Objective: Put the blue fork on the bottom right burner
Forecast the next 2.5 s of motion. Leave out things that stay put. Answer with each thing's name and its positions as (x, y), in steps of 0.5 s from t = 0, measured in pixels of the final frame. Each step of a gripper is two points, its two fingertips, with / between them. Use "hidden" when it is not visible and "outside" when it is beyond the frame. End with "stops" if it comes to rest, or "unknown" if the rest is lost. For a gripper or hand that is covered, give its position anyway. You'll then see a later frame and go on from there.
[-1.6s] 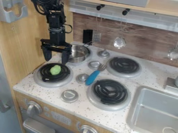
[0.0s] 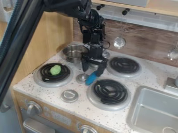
blue-handled fork: (95, 75) (95, 75) (93, 77) (101, 83) (108, 88) (110, 89)
black robot gripper: (85, 71)/(98, 76) (89, 76)/(96, 80) (88, 78)/(95, 82) (96, 82)/(103, 87) (102, 88)/(111, 93) (102, 85)/(117, 91)

